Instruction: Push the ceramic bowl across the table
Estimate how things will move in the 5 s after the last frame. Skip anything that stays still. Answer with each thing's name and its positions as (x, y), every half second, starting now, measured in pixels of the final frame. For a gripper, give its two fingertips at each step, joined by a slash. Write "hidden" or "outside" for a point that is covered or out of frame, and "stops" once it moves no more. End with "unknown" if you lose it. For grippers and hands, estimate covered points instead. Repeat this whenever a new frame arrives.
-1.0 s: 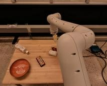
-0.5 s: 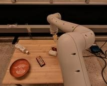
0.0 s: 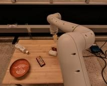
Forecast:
robot's right gripper: (55, 42)/(51, 35) (55, 42)/(51, 35) (55, 42)/(51, 35) (54, 42)/(50, 35) (49, 46)/(43, 39) (42, 55)/(34, 48) (35, 65)/(25, 58) (32, 69)/(20, 63) (32, 69)/(20, 63) (25, 68)/(13, 64) (24, 70)/(12, 67)

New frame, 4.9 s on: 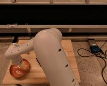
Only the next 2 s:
red ceramic bowl: (20, 68) (20, 68) (22, 69) (28, 71) (34, 72)
robot's right gripper: (24, 70)/(12, 66) (24, 72)/(12, 68) (28, 72)/(17, 69) (35, 74)/(25, 68) (40, 75)/(31, 67)

